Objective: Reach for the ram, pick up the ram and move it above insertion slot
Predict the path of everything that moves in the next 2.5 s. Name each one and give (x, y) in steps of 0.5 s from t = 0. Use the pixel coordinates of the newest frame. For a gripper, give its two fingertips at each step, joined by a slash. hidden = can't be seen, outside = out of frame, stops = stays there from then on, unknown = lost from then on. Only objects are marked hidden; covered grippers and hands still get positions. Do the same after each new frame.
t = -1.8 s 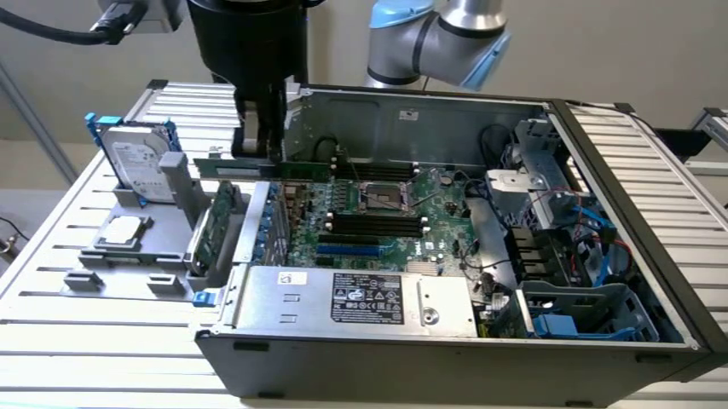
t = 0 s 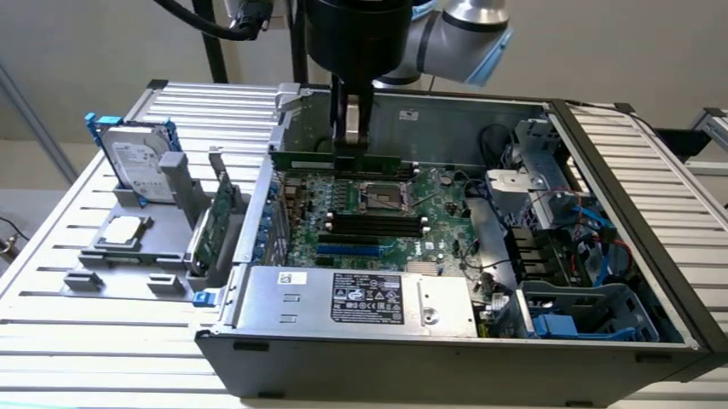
green RAM stick: (336, 164) (346, 155) (356, 149) (370, 144) (377, 142) (381, 141)
gripper: (348, 167)/(348, 169) (359, 159)/(359, 162) (370, 152)/(370, 154) (381, 147)/(381, 149) (392, 144)/(392, 146) (394, 143)/(394, 145)

